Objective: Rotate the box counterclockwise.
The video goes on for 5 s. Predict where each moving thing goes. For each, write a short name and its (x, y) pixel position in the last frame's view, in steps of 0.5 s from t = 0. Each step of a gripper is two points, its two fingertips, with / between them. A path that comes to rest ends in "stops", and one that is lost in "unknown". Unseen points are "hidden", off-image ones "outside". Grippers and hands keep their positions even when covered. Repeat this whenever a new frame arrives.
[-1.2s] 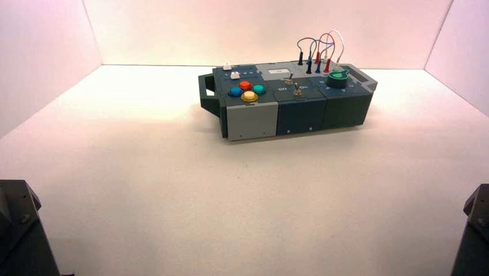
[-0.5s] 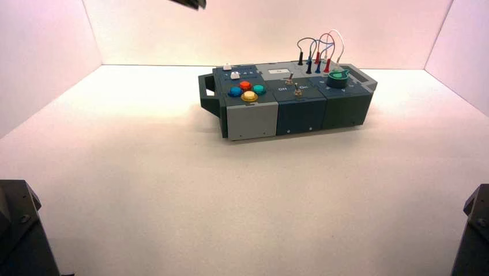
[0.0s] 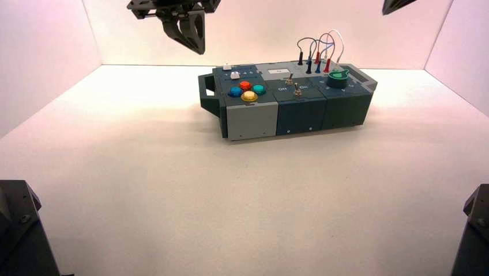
control box with buttons and wires: (288, 98) (288, 98) (288, 98) (288, 98) (288, 98) (288, 99) (286, 100) (285, 99) (285, 99) (284, 100) (278, 104)
robot's left gripper: (199, 48)/(199, 48) (199, 59)/(200, 59) (206, 77)/(207, 77) (211, 83)/(211, 83) (211, 92)/(211, 92) (211, 96)/(211, 96) (214, 106)/(214, 106) (223, 111)/(223, 111) (223, 100)/(223, 100) (221, 105)/(221, 105) (223, 118)/(223, 118)
robot's right gripper: (395, 5)/(395, 5) (380, 33)/(381, 33) (368, 50)/(369, 50) (358, 56)/(358, 56) (351, 66)/(351, 66) (347, 69)/(348, 69) (341, 68)/(341, 68) (336, 65)/(336, 65) (337, 65)/(337, 65) (336, 64)/(337, 64) (325, 66)/(325, 66)

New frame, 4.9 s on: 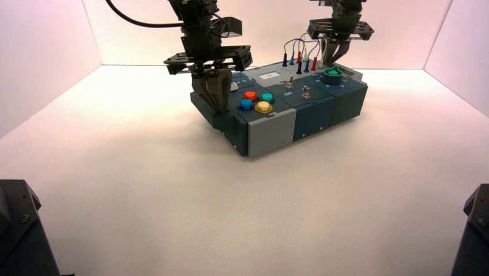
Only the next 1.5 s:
robot's left gripper: (221, 117)/(221, 117) (229, 120)/(229, 120) (219, 105)/(219, 105) (210, 63)/(210, 63)
robot's right gripper: (326, 65)/(326, 65) (323, 65)/(323, 65) (327, 62)/(328, 62) (334, 31)/(334, 31)

